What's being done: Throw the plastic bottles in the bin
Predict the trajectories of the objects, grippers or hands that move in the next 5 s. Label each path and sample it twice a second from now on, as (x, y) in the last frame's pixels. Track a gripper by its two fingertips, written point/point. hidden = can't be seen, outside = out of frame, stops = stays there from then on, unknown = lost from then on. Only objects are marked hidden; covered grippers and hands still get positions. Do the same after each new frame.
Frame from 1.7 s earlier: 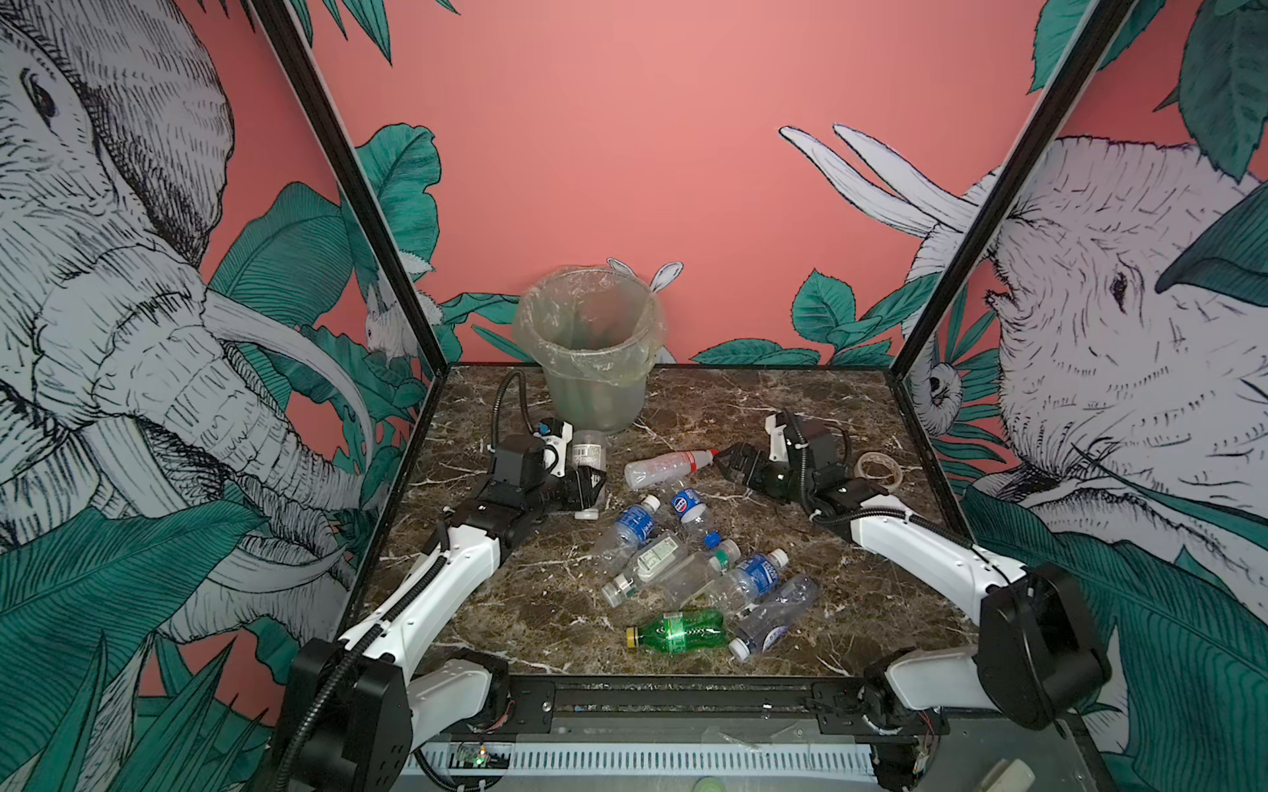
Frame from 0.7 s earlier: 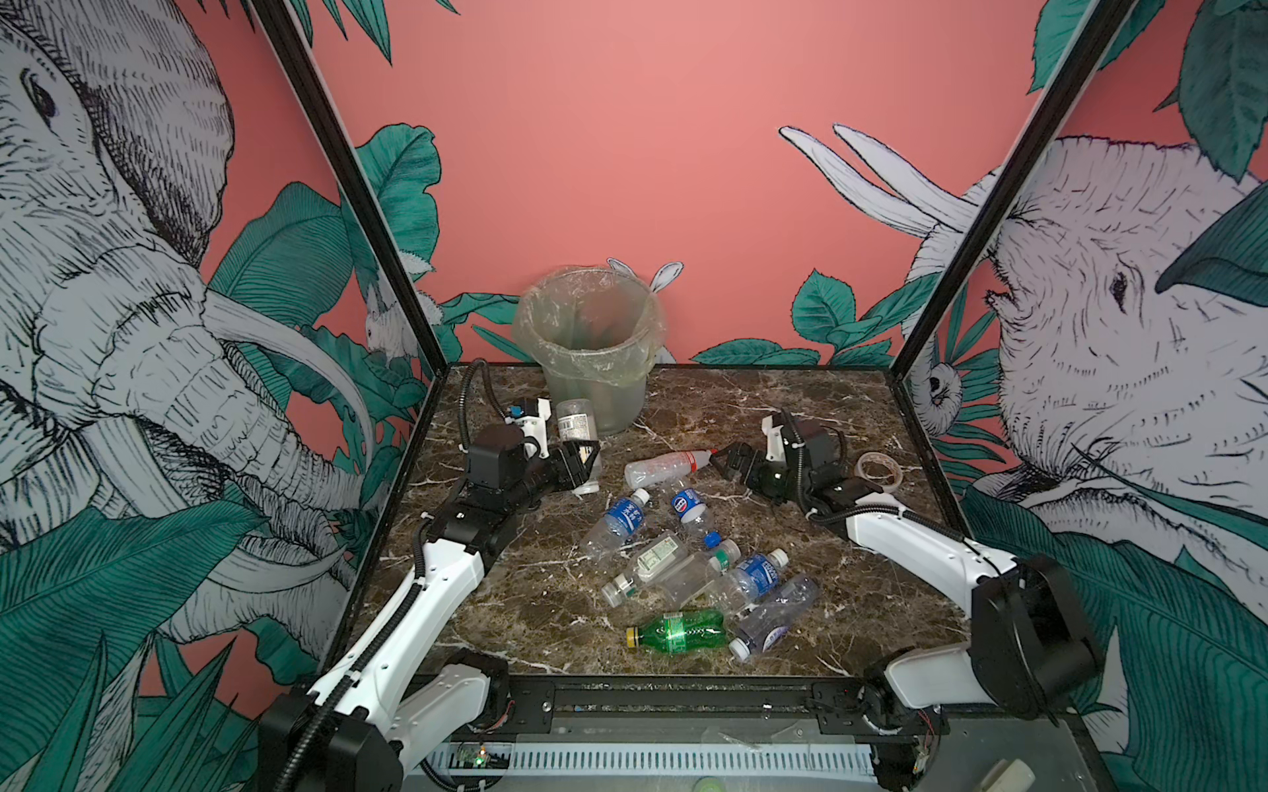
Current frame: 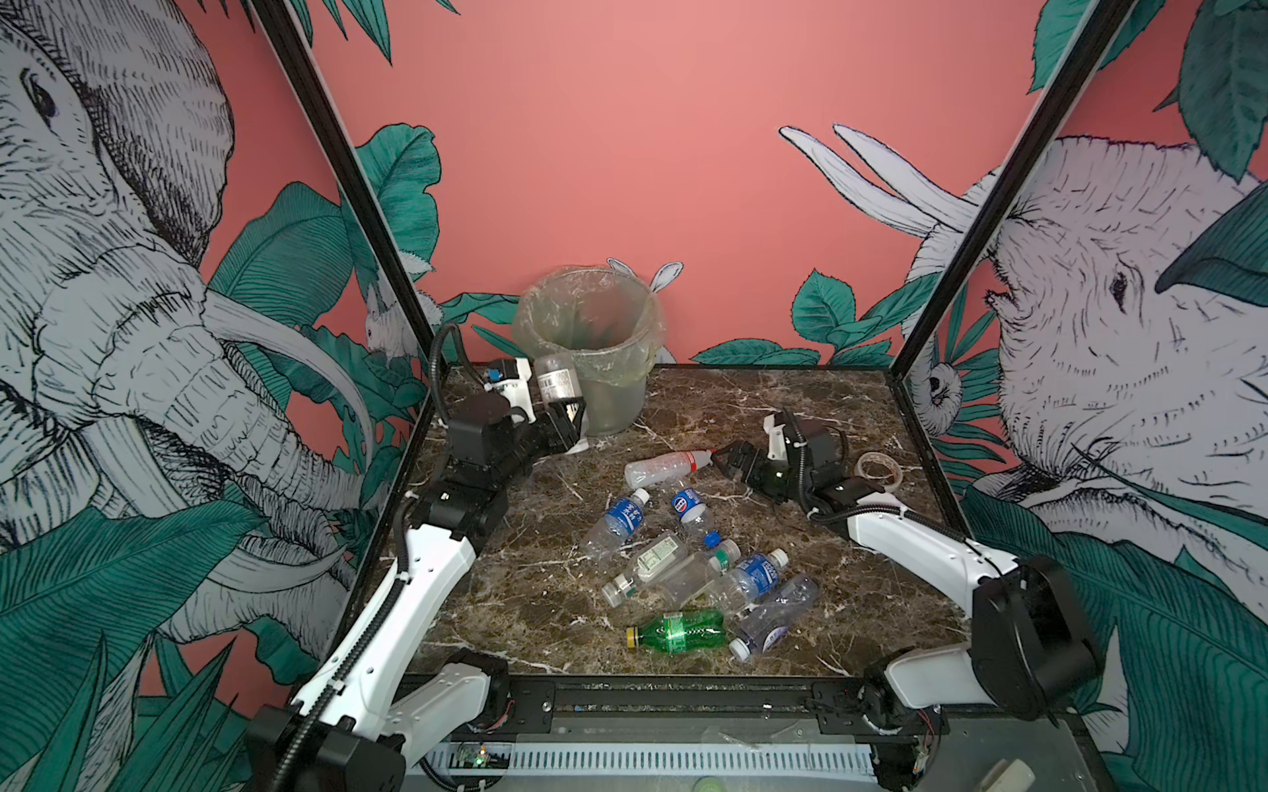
white-labelled clear bottle: (561, 398) (587, 340) hidden hidden hidden hidden hidden hidden hidden hidden hidden
robot's left gripper: (557, 407)/(581, 401) (557, 277)/(597, 259) (544, 262)/(584, 246) (554, 345)/(593, 337) (555, 362)/(594, 358) (561, 400)/(598, 394) (559, 419)/(595, 416) (556, 445)/(593, 440) (556, 451)/(593, 444) stops
robot's right gripper: (713, 456)/(743, 476) (723, 450)/(753, 470) (741, 451)/(776, 470) (762, 464)/(798, 492) (771, 477)/(807, 509) (778, 492)/(813, 527) (780, 518)/(815, 557) (794, 554)/(826, 596) (793, 575)/(821, 613) (780, 580)/(800, 608) (791, 574)/(803, 593)

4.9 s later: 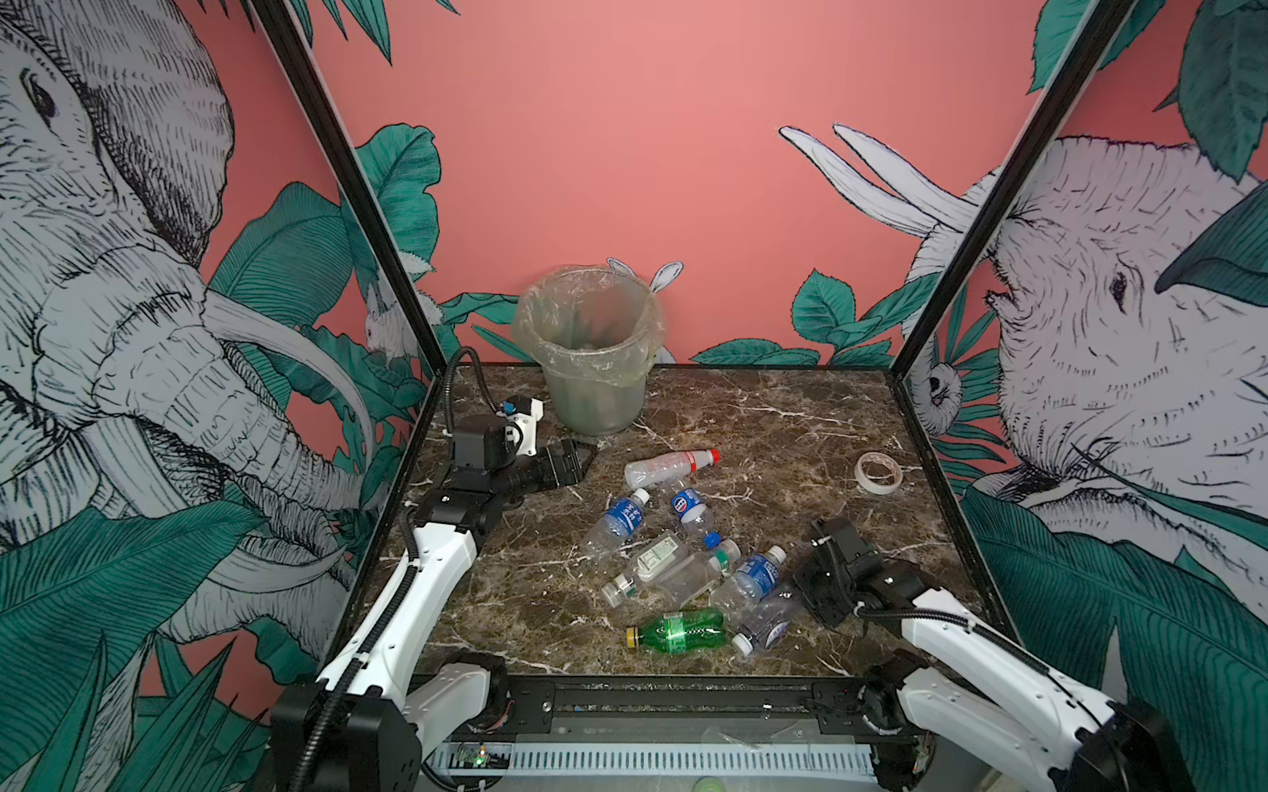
clear bottle with white cap: (775, 612) (773, 583) (771, 555) (769, 527) (752, 485) (740, 451) (719, 410) (685, 373) (670, 352) hidden hidden
robot's left gripper: (558, 457)/(595, 450) (561, 463)/(597, 452) (559, 463)/(595, 451) (562, 462)/(597, 449) (565, 454)/(598, 439) (562, 463)/(596, 449) (559, 470)/(594, 457) (556, 480)/(592, 467) stops
robot's right gripper: (788, 577)/(801, 597) (797, 566)/(811, 583) (787, 522)/(804, 534) (775, 482)/(789, 495) (764, 439)/(775, 452) (761, 413)/(770, 426) (736, 360)/(744, 372) (713, 347)/(721, 359) (648, 242)/(660, 255) (616, 270)/(643, 290) (671, 244)/(695, 254)

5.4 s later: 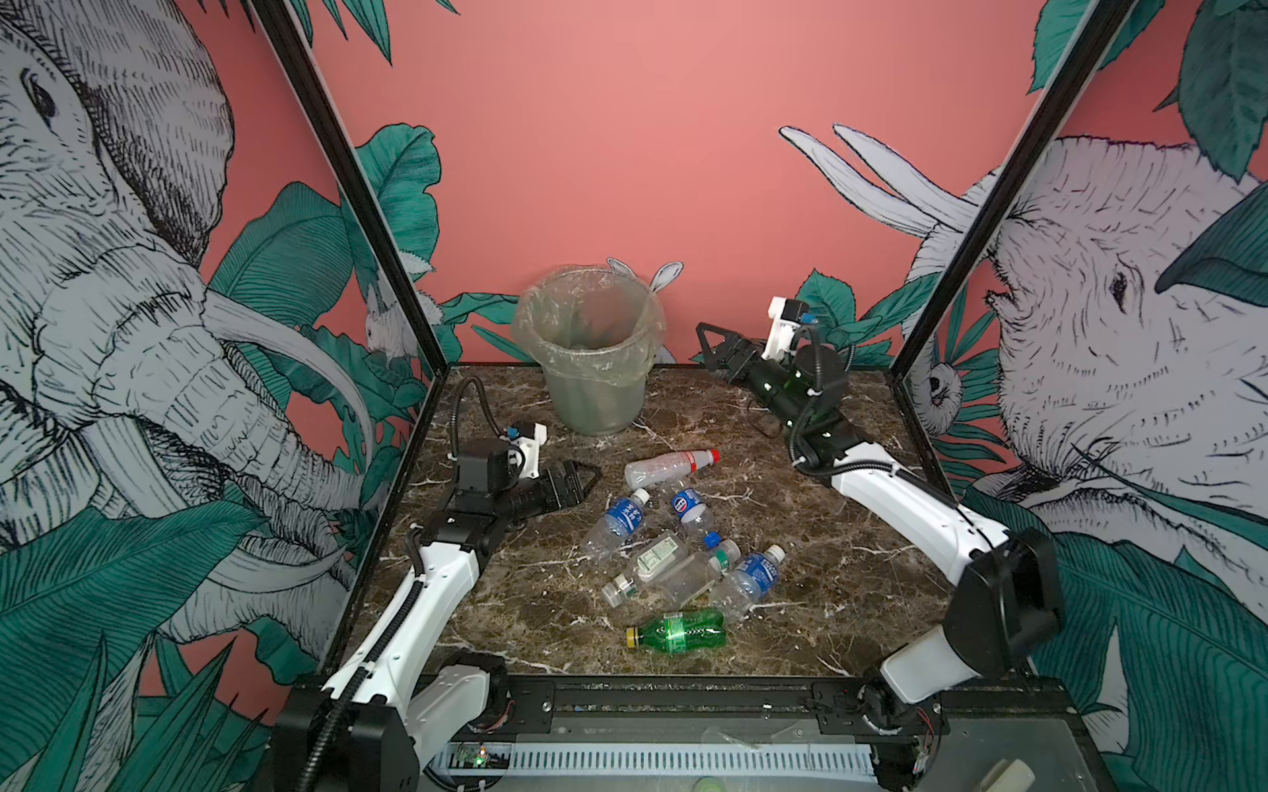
robot's left gripper: (566, 482)/(599, 472) (561, 487)/(595, 476) (571, 484)/(604, 475) (584, 487)/(620, 482) (586, 487)/(624, 485) (590, 506)/(630, 508) (592, 519)/(631, 522) (590, 526)/(627, 533) (597, 535)/(625, 540) (593, 539)/(617, 543) (589, 532)/(614, 535)
robot's right gripper: (699, 328)/(725, 338) (716, 386)/(749, 390) (721, 427)/(758, 433) (724, 448)/(762, 454) (739, 460)/(778, 467) (744, 471)/(784, 480) (744, 471)/(783, 480) (744, 474)/(783, 484) (750, 476)/(789, 488) stops

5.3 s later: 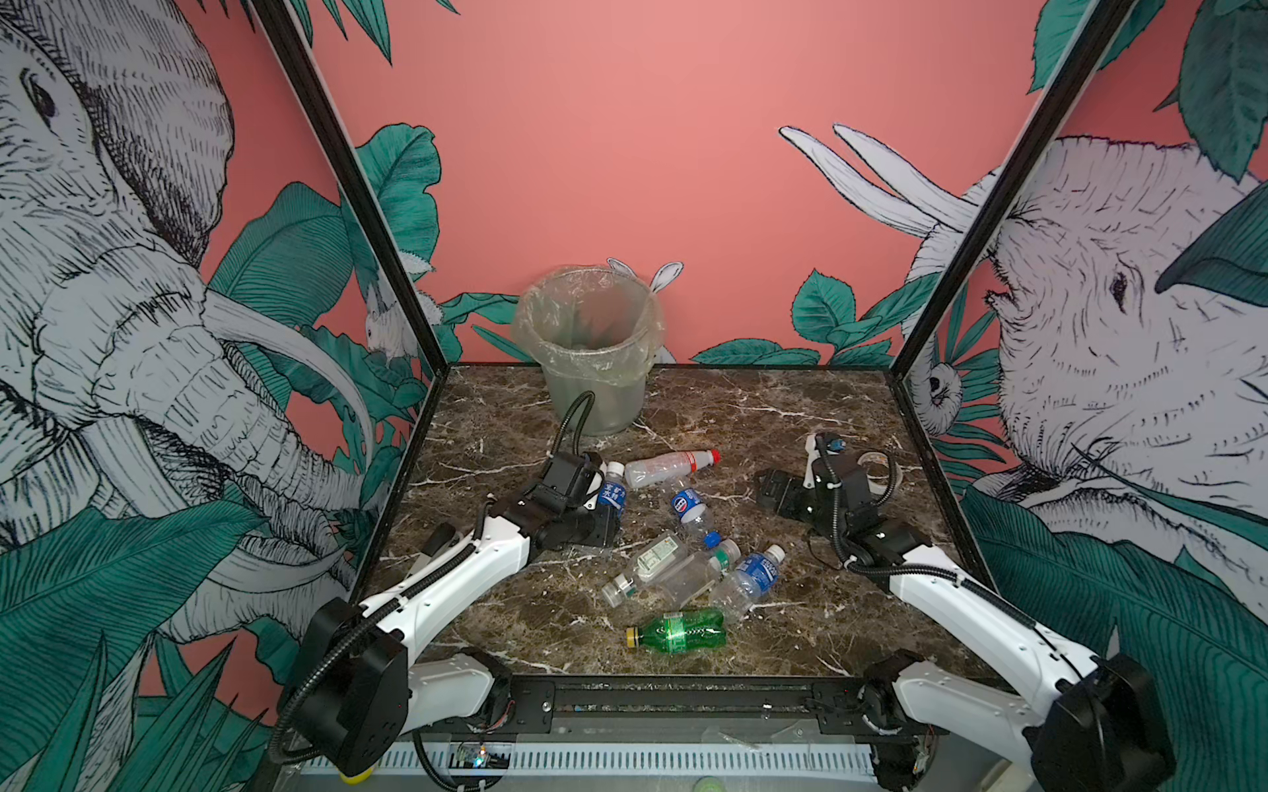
blue-labelled bottle: (608, 505) (608, 477) (590, 455) (571, 459) (558, 438) (545, 416) (575, 347) hidden hidden hidden hidden
robot's left gripper: (592, 522)/(617, 525) (598, 495)/(622, 495) (589, 471)/(610, 466) (573, 475)/(591, 465) (559, 467)/(576, 456) (550, 433)/(568, 422) (576, 283)/(604, 255) (555, 270)/(583, 240) (559, 309)/(589, 287) (567, 342)/(596, 325) (572, 388)/(600, 374)
robot's right gripper: (757, 474)/(799, 487) (758, 474)/(799, 487) (759, 470)/(799, 484) (757, 472)/(797, 485) (754, 473)/(793, 486) (754, 473)/(792, 487) (754, 472)/(792, 487) (759, 466)/(797, 481) (762, 477)/(802, 493) (770, 495)/(810, 517) (770, 507)/(808, 535)

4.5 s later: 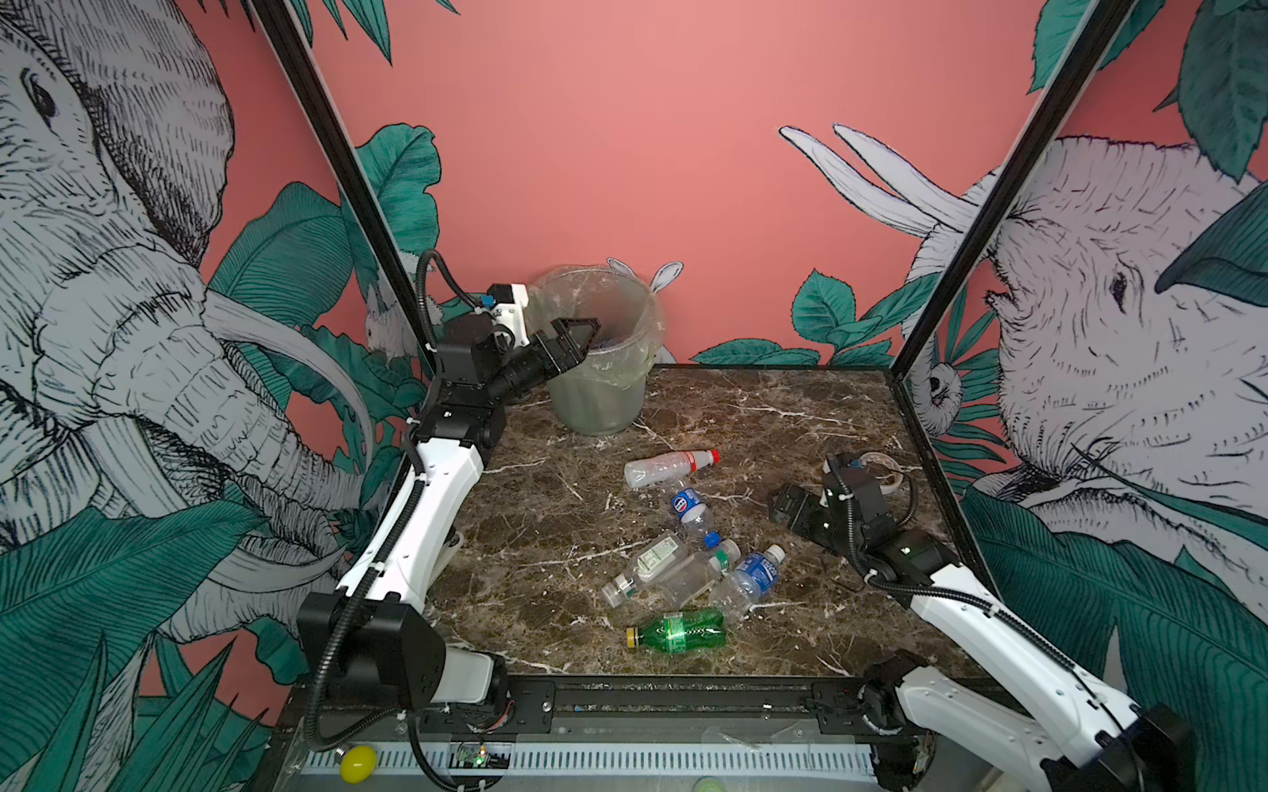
blue-labelled bottle: (749, 582) (749, 582) (749, 582) (749, 582) (747, 584) (746, 586) (745, 588) (750, 580) (753, 567) (744, 546) (736, 528)
robot's left gripper: (567, 342)/(596, 325) (572, 388)/(600, 374) (574, 436)/(603, 425) (577, 463)/(606, 452) (577, 486)/(608, 474) (576, 501)/(608, 489) stops
robot's right gripper: (770, 495)/(810, 517) (770, 507)/(808, 536) (764, 520)/(799, 553) (759, 540)/(793, 574) (755, 547)/(785, 579) (747, 551)/(773, 579) (748, 556)/(771, 581) (753, 555)/(773, 577) (757, 531)/(778, 551) (753, 504)/(775, 522) (745, 490)/(765, 507)

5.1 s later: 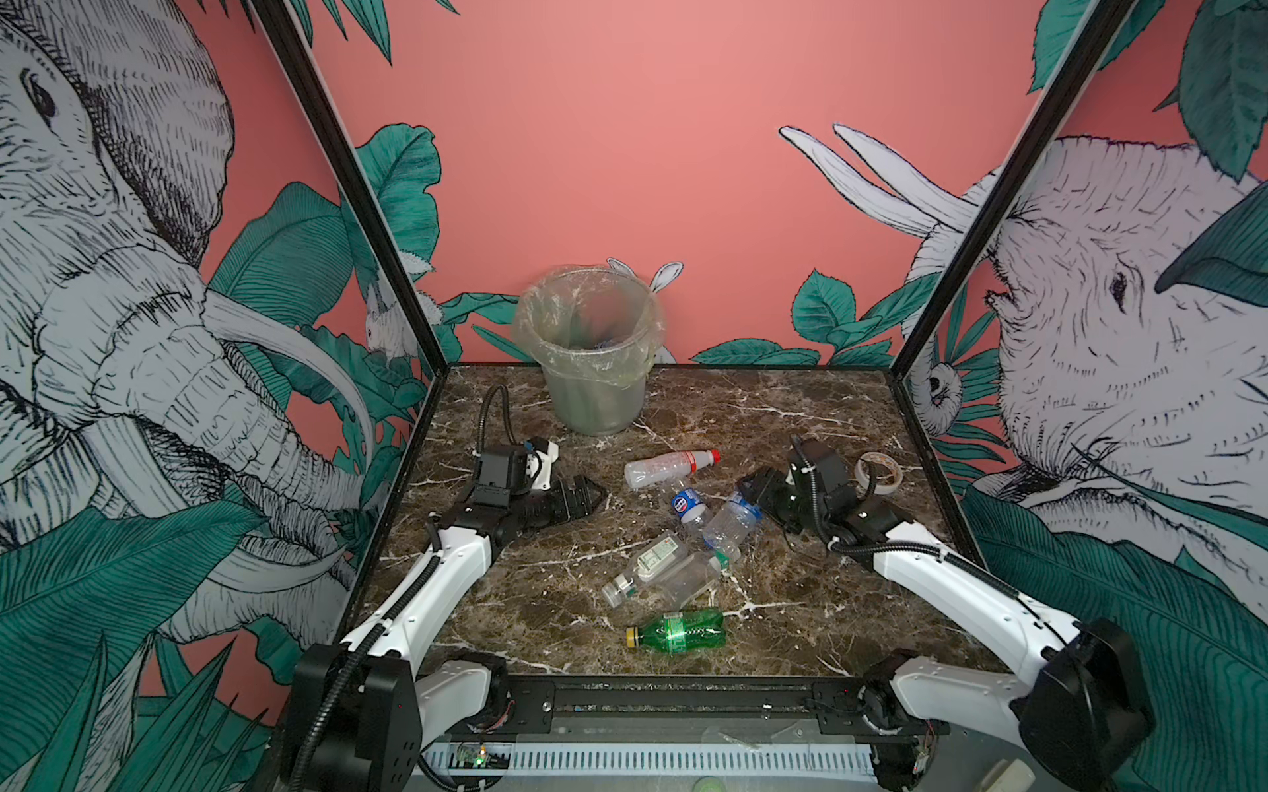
blue-labelled bottle: (733, 523) (705, 477) (699, 468) (692, 459) (694, 446) (611, 318) (563, 338) (506, 367) (450, 392) (426, 402) hidden
robot's left gripper: (568, 504)/(604, 492) (568, 505)/(603, 491) (568, 505)/(603, 490) (565, 495)/(599, 481) (556, 499)/(593, 483) (550, 504)/(588, 488) (550, 503)/(588, 488) (555, 445)/(593, 429) (542, 435)/(582, 417) (506, 430)/(549, 408) (451, 419)/(495, 394)
robot's right gripper: (740, 482)/(760, 499) (715, 440)/(730, 456) (696, 407)/(709, 423) (690, 405)/(703, 420) (706, 416)/(721, 426) (610, 253)/(635, 269) (616, 281)/(650, 294) (640, 312)/(676, 322) (681, 351)/(717, 360) (692, 404)/(730, 412) (707, 422)/(746, 429)

